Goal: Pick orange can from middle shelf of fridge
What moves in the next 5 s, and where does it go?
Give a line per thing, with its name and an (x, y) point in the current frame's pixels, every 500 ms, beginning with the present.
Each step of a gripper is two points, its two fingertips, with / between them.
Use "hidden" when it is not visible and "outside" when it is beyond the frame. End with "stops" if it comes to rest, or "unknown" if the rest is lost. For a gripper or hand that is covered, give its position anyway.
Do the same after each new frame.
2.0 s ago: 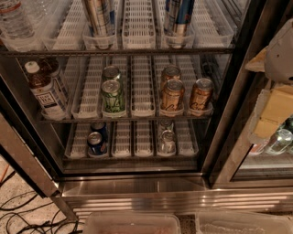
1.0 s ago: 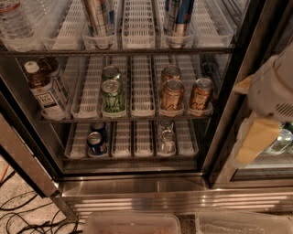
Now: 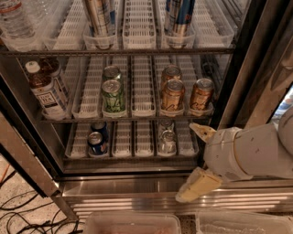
robot gripper with yellow fingers: (178, 198)/(190, 125) (153, 184)/(176, 113) (147, 182)/(173, 112) (141, 183)/(178, 120) (150, 174)/(197, 127) (164, 160)/(221, 127) (175, 157)/(240, 126) (174, 151)/(242, 121) (170, 152)/(237, 124) (151, 152)/(217, 126) (133, 146)/(201, 126)

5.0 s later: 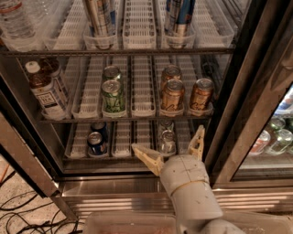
robot gripper with yellow fingers: (133, 146)/(201, 126) (142, 135)/(212, 126) (157, 129)/(227, 128) (163, 126)/(220, 125) (178, 122)/(206, 122) (178, 120)/(204, 120) (171, 117)/(211, 115) (175, 111)/(214, 110) (179, 106)/(217, 105) (182, 101)/(220, 101) (184, 100)/(220, 99)

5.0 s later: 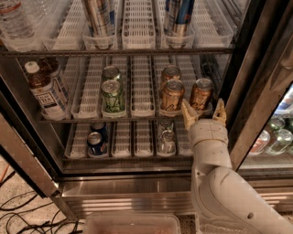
orange can: (201, 96) (201, 96) (201, 96) (201, 96) (201, 96) (201, 96) (201, 96) (200, 94) (200, 90) (200, 89) (200, 92)
robot gripper with yellow fingers: (184, 100)/(220, 99) (185, 97)/(220, 96) (185, 96)/(218, 94) (185, 94)/(217, 93) (186, 93)/(216, 92) (187, 93)/(215, 92) (188, 93)/(215, 92) (187, 91)/(215, 90) (187, 87)/(215, 85) (186, 85)/(215, 82) (185, 89)/(216, 84)

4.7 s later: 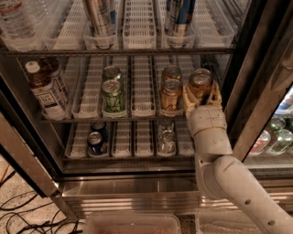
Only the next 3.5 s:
orange can: (200, 88) (201, 93) (201, 99) (189, 108) (167, 119) (155, 121) (149, 120) (146, 118)
robot gripper with yellow fingers: (185, 85)/(215, 81) (185, 91)/(217, 85) (185, 97)/(218, 90) (174, 108)/(204, 96) (152, 124)/(179, 106) (140, 128)/(165, 107) (134, 125)/(158, 104) (131, 123)/(155, 101)

